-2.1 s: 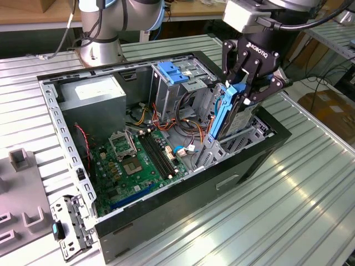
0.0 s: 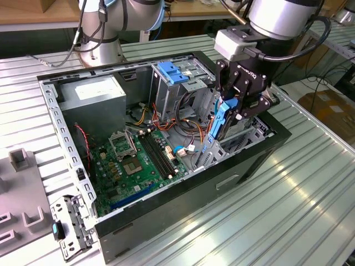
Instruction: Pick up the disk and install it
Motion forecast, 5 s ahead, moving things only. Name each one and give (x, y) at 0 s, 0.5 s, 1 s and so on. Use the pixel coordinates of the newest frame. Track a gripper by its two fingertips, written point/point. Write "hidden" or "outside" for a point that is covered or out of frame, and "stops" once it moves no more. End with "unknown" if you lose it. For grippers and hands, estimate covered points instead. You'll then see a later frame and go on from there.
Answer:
hard disk in blue caddy: (229, 125) (227, 129) (225, 134) (224, 139) (222, 144) stops
gripper: (223, 113)/(231, 122) (222, 116)/(230, 125) (221, 117)/(230, 126) (223, 119)/(228, 124) (225, 122)/(225, 122) (225, 122)/(225, 122) (225, 122)/(225, 122) (227, 121)/(227, 121) (232, 119)/(232, 119) (234, 118)/(234, 119) (235, 116)/(235, 116)

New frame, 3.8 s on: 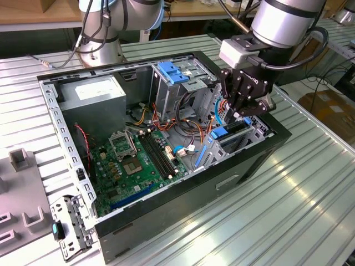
gripper: (230, 120)/(230, 120) (234, 118)/(234, 119) (235, 117)/(235, 117) (236, 114)/(236, 114) (236, 114)/(237, 114) (237, 114)/(237, 114) (241, 112)/(241, 112) (244, 109)/(244, 109) (247, 107)/(247, 108) (250, 106)/(250, 106) (251, 105)/(251, 105)

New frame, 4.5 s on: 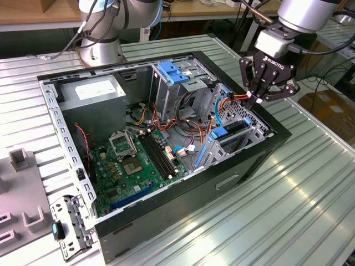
gripper: (250, 106)/(250, 106) (251, 105)/(251, 105) (253, 103)/(253, 103) (255, 100)/(255, 100) (255, 97)/(255, 97) (254, 93)/(255, 94) (252, 91)/(255, 92) (251, 89)/(257, 92) stops

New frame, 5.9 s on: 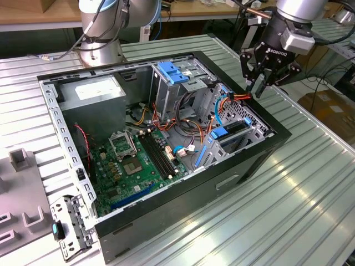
gripper: (248, 92)/(257, 94) (248, 92)/(257, 94) (247, 93)/(256, 95) (246, 93)/(255, 95) (251, 92)/(253, 93) (250, 93)/(252, 93) (248, 93)/(251, 93) stops

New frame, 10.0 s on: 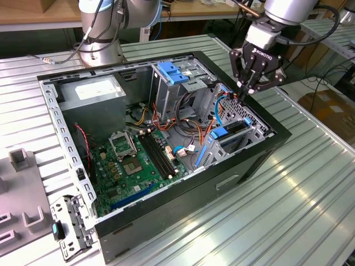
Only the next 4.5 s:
multicoloured SATA power cable: (221, 101) (221, 101) (221, 102) (221, 102) (221, 102) (221, 103) (221, 104) (222, 107) (223, 110) (222, 111)
gripper: (241, 96)/(243, 97) (240, 96)/(242, 97) (239, 96)/(242, 98) (239, 96)/(241, 98) (239, 97)/(241, 99) (239, 98)/(241, 100) (239, 101)/(241, 103) (240, 107)/(242, 109) (241, 111)/(244, 113) (240, 113)/(242, 115)

